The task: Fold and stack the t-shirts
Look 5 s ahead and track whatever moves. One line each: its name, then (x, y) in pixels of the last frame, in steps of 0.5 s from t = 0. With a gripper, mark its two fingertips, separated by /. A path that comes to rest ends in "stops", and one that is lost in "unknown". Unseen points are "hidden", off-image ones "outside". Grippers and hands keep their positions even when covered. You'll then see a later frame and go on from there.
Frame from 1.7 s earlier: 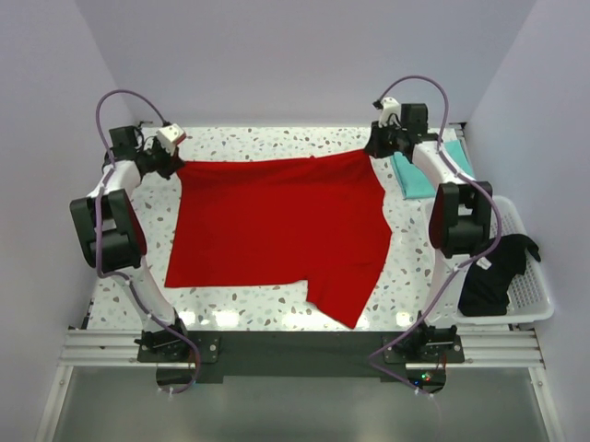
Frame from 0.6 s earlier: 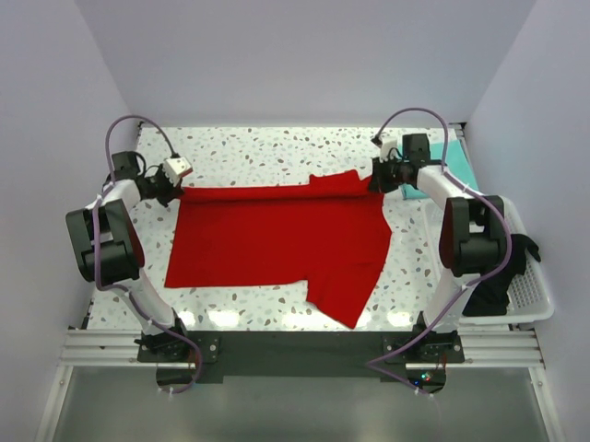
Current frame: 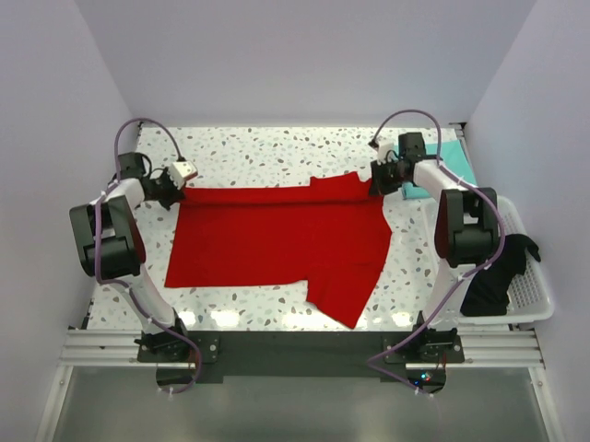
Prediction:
robot's left gripper: (185, 196)/(185, 196) (181, 180)/(181, 180) (185, 199)/(185, 199) (182, 196)/(185, 201) (233, 165)/(239, 175) (296, 171)/(304, 177) (305, 182)/(315, 188) (319, 181)/(320, 182) (317, 184)/(317, 184) (313, 218)/(313, 218) (309, 224)/(312, 230)
robot's right gripper: (370, 194)/(370, 194) (371, 186)/(371, 186) (370, 203)/(370, 203) (370, 212)/(374, 209) (366, 184)/(373, 182) (358, 187)/(366, 187) (356, 182)/(364, 182) (356, 181)/(356, 181) (358, 184)/(358, 184) (363, 215)/(363, 215) (365, 233)/(368, 232)

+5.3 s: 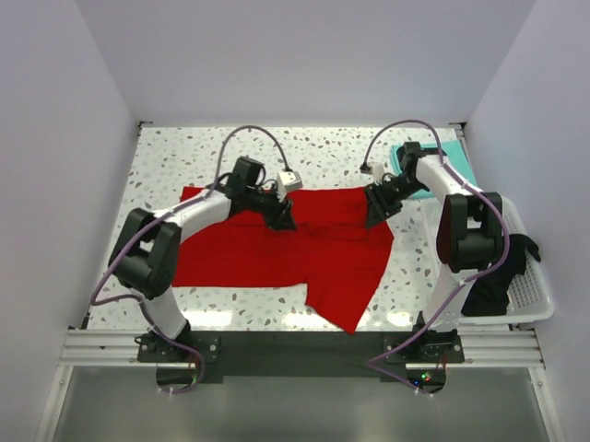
red t-shirt: (287, 247) (287, 247) (287, 247) (287, 247) (287, 247) (287, 247) (287, 247) (287, 247) (287, 247) (286, 244) (282, 233)
robot's left gripper: (293, 219)/(296, 227) (266, 207)/(271, 215) (313, 218)/(316, 229) (321, 224)/(323, 231) (323, 226)/(323, 226) (321, 229)/(321, 229) (319, 231)/(319, 231) (313, 237)/(313, 242) (289, 228)/(290, 236) (203, 208)/(209, 212) (189, 189)/(196, 191)
robot's right gripper: (365, 228)/(371, 224) (350, 219)/(357, 215) (358, 232)/(366, 227) (362, 233)/(365, 231) (365, 231)/(365, 231) (364, 237)/(364, 237) (362, 243)/(362, 243) (362, 251)/(366, 249) (356, 232)/(361, 228) (357, 218)/(364, 212) (351, 197)/(360, 190)

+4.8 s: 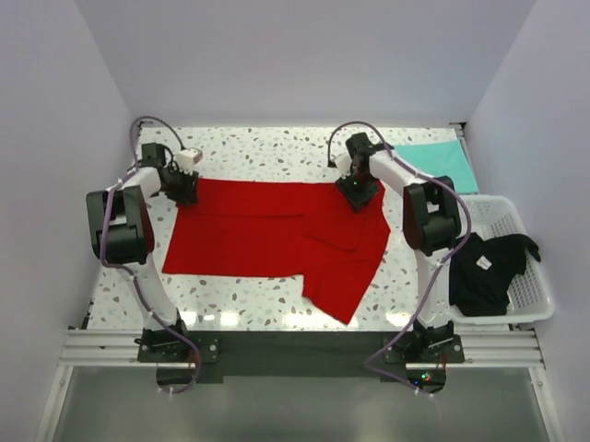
red t-shirt: (284, 239) (279, 221) (279, 221) (279, 221) (279, 220) (279, 220) (280, 221) (286, 229) (285, 224) (282, 216) (282, 212)
robot's left gripper: (190, 199)/(197, 201) (189, 181)/(196, 186) (195, 231)/(200, 239) (189, 237)/(194, 244) (178, 236)/(183, 244) (175, 251)/(176, 259) (177, 257)/(177, 259) (175, 260)/(175, 260) (173, 240)/(173, 240) (173, 220)/(173, 220) (185, 210)/(185, 210)
robot's right gripper: (356, 211)/(364, 204) (348, 199)/(360, 188) (362, 263)/(366, 250) (358, 263)/(361, 250) (360, 265)/(361, 259) (361, 261)/(361, 261) (362, 261)/(362, 261) (369, 270)/(369, 270) (371, 251)/(371, 251) (371, 237)/(371, 237) (369, 223)/(369, 223)

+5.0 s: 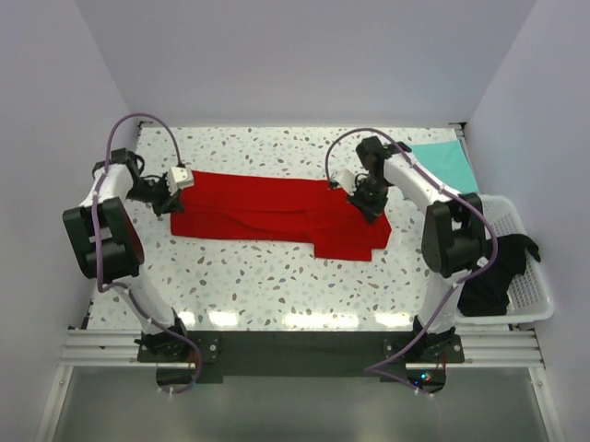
robot's left gripper: (185, 209)/(185, 209) (184, 208)/(184, 208) (184, 203)/(184, 203) (180, 196)/(185, 202) (174, 205)/(180, 211) (180, 223)/(181, 224) (174, 235)/(174, 235) (235, 211)/(239, 224) (293, 248)/(291, 263) (304, 257)/(298, 272) (312, 256)/(307, 266)
robot's right gripper: (370, 222)/(370, 222) (368, 211)/(368, 211) (370, 205)/(370, 205) (367, 211)/(373, 203) (380, 221)/(388, 216) (383, 235)/(385, 234) (384, 246)/(385, 245) (375, 243)/(382, 241) (367, 255)/(373, 255) (364, 256)/(368, 256) (365, 256)/(365, 256)

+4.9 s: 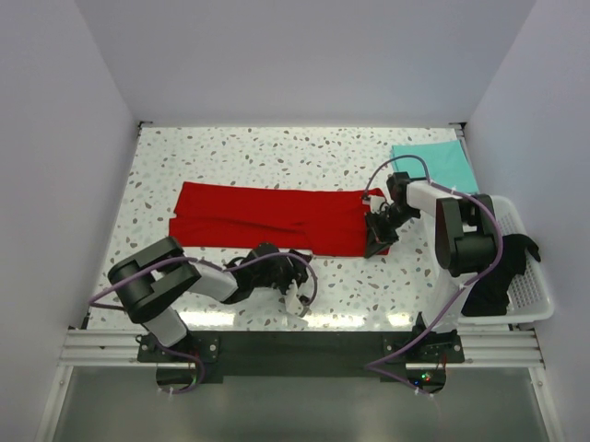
red t-shirt: (280, 219) (280, 219) (280, 219) (280, 219) (280, 219) (280, 218) (280, 218) (280, 218) (280, 218) (273, 211) (270, 207)
robot's left gripper: (311, 258)/(306, 268) (316, 250)/(312, 258) (318, 251)/(318, 251) (325, 229)/(325, 229) (315, 209)/(315, 209) (312, 208)/(312, 208) (312, 211)/(309, 219) (293, 189)/(294, 200) (322, 217)/(323, 219) (302, 209)/(305, 212) (242, 193)/(246, 201)
robot's right gripper: (365, 256)/(365, 256) (364, 256)/(364, 256) (364, 255)/(364, 255) (361, 230)/(361, 230) (356, 203)/(356, 203) (356, 207)/(356, 207) (356, 226)/(361, 227) (361, 203)/(362, 203) (353, 212)/(354, 212) (353, 205)/(354, 205) (319, 163)/(327, 157)

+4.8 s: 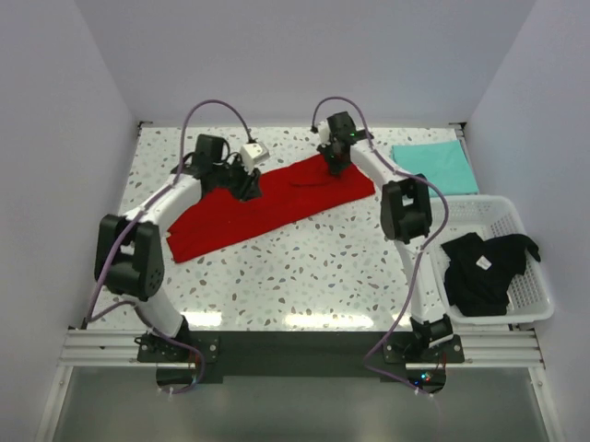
red t-shirt: (268, 205) (274, 210) (281, 215) (292, 227) (296, 225) (298, 211) (300, 206) (303, 210) (307, 216) stops
robot's left gripper: (259, 189)/(264, 196) (229, 225)/(231, 231) (256, 240)/(256, 243) (325, 251)/(326, 256) (271, 210)/(274, 215) (256, 221)/(260, 226) (260, 238)/(263, 241) (277, 262)/(278, 264) (280, 265)/(282, 277) (266, 283)/(261, 299) (261, 288)/(255, 303)
robot's right gripper: (331, 173)/(334, 171) (329, 154)/(341, 146) (340, 158)/(354, 151) (354, 185)/(362, 183) (335, 207)/(340, 204) (326, 177)/(330, 173) (331, 183)/(339, 172) (329, 185)/(339, 175) (356, 214)/(363, 203) (341, 287)/(340, 276) (316, 317)/(314, 305)

